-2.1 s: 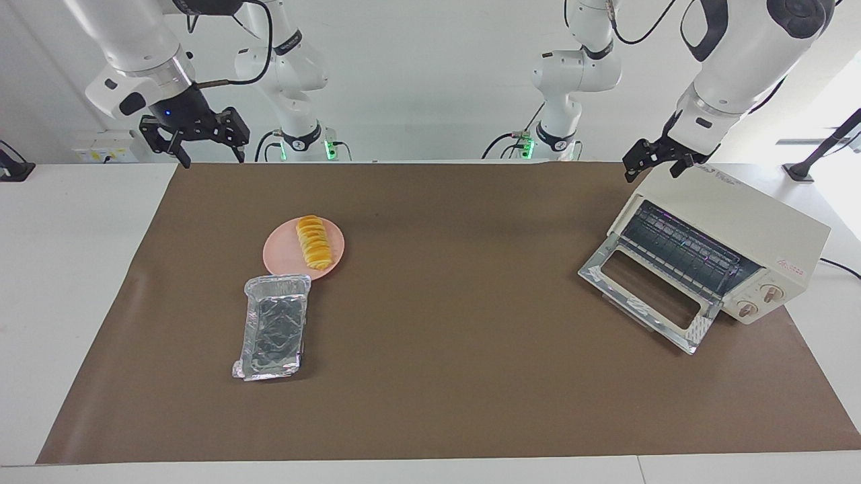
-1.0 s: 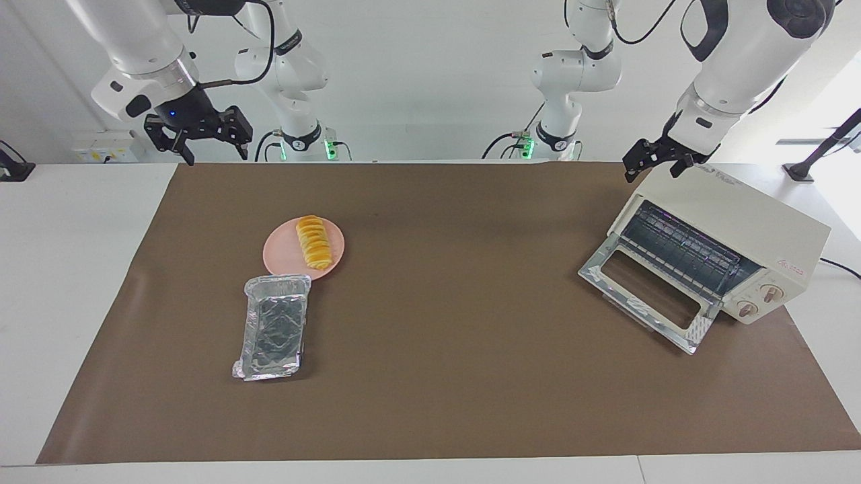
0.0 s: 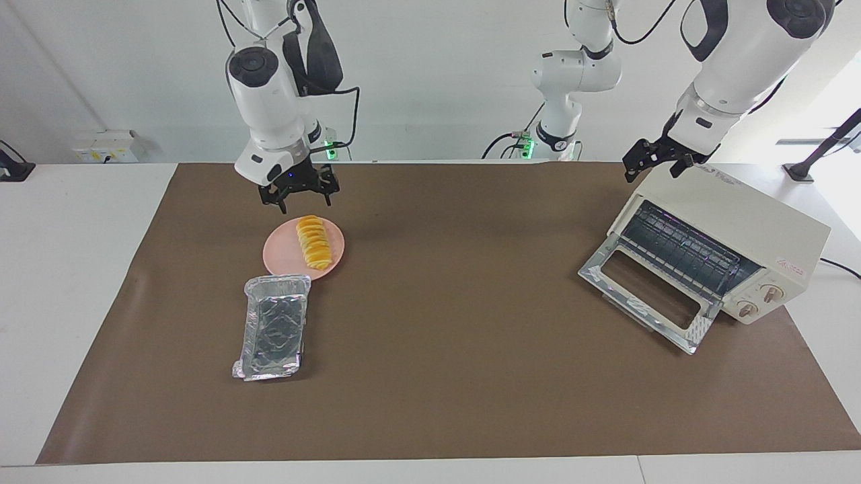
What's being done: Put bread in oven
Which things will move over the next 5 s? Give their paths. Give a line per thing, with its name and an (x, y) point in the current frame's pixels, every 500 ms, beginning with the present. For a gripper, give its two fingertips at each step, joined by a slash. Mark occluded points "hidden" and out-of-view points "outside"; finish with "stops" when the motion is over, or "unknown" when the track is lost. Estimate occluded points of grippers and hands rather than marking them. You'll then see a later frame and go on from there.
yellow ridged bread loaf: (313, 242) (313, 242) (313, 242) (313, 242) (313, 242) (313, 242) (314, 243) (315, 241) (296, 254) (270, 287) (267, 313)
robot's right gripper: (283, 209)/(324, 201) (299, 240)/(336, 230) (290, 256)/(326, 243) (289, 256)/(324, 243) (292, 256)/(327, 244) (293, 256)/(327, 245) (307, 257)/(321, 252) (316, 252)/(320, 250) (299, 256)/(303, 255) (263, 296)/(268, 295) (261, 337)/(266, 337)

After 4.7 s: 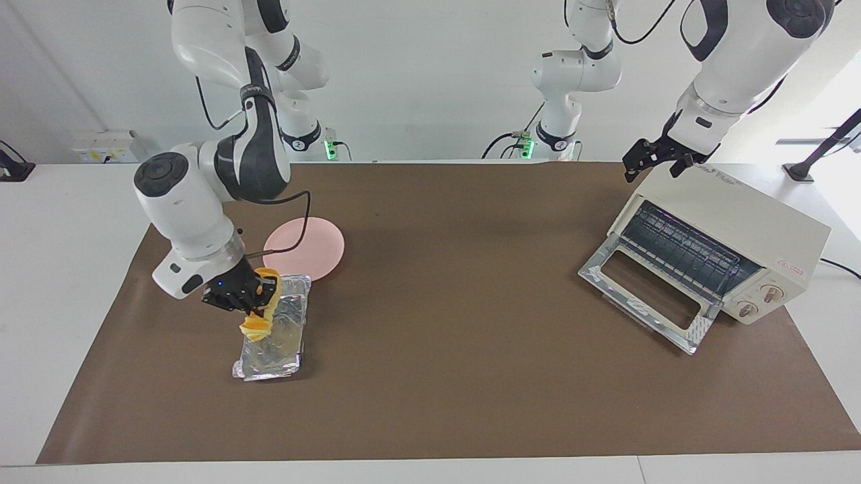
yellow ridged bread loaf: (261, 304) (272, 319) (281, 333) (278, 335) (278, 335) (278, 335) (278, 335) (276, 335) (269, 332) (289, 305) (341, 273)
aluminium foil tray: (273, 327) (273, 327) (273, 327) (273, 327) (273, 327) (273, 327) (273, 327) (271, 327) (265, 324) (286, 297) (340, 265)
robot's right gripper: (254, 315)/(259, 315) (264, 348)/(269, 347) (274, 346)/(285, 343) (246, 335)/(289, 326) (208, 338)/(254, 331) (202, 346)/(247, 340) (208, 353)/(251, 347) (226, 354)/(249, 350) (238, 353)/(239, 353) (243, 336)/(243, 336) (314, 297)/(315, 296)

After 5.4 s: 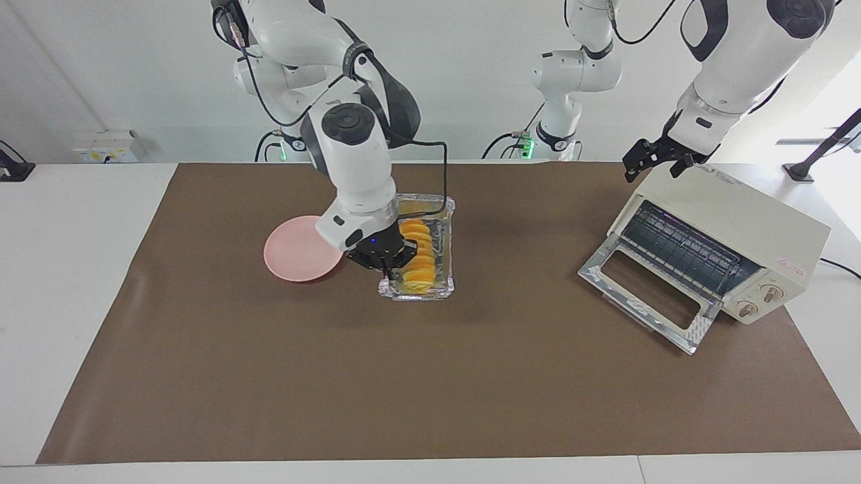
yellow ridged bread loaf: (417, 255) (446, 256) (460, 262) (465, 266) (464, 266) (464, 266) (464, 266) (464, 266) (462, 266) (463, 266) (509, 265)
aluminium foil tray: (417, 247) (448, 248) (461, 254) (466, 258) (465, 258) (465, 258) (465, 258) (465, 258) (463, 258) (464, 258) (510, 257)
robot's left gripper: (632, 179)/(674, 174) (632, 179)/(674, 174) (623, 179)/(666, 174) (615, 179)/(658, 175) (576, 190)/(621, 188) (530, 219)/(571, 216) (435, 243)/(473, 240) (415, 261)/(442, 257) (427, 263)/(435, 262) (438, 261)/(438, 261) (514, 266)/(515, 265)
robot's right gripper: (383, 279)/(384, 279) (434, 280)/(434, 280) (442, 285)/(443, 285) (439, 285)/(450, 284) (424, 276)/(462, 275) (380, 274)/(421, 278) (281, 269)/(328, 267) (196, 222)/(248, 221) (181, 166)/(234, 165) (182, 155)/(234, 154) (183, 154)/(234, 153)

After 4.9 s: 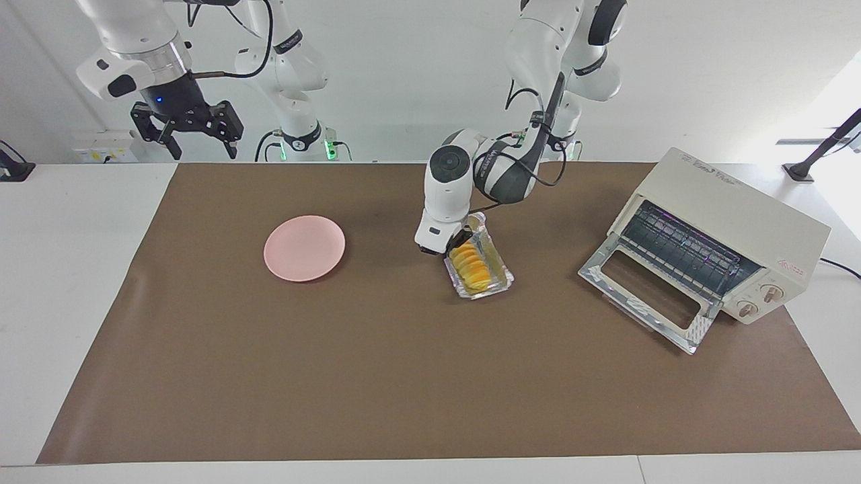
yellow ridged bread loaf: (470, 266) (607, 263) (659, 272) (676, 267) (683, 259) (683, 255) stops
aluminium foil tray: (471, 257) (607, 257) (662, 266) (679, 261) (685, 254) stops
robot's left gripper: (479, 266)/(480, 266) (582, 273)/(583, 272) (637, 280)/(638, 279) (667, 274)/(667, 274) (664, 265)/(664, 265) (664, 258)/(665, 257) (664, 265)/(674, 252) (680, 273)/(702, 245) (679, 234)/(709, 210) (667, 174)/(704, 160) (638, 176)/(680, 168)

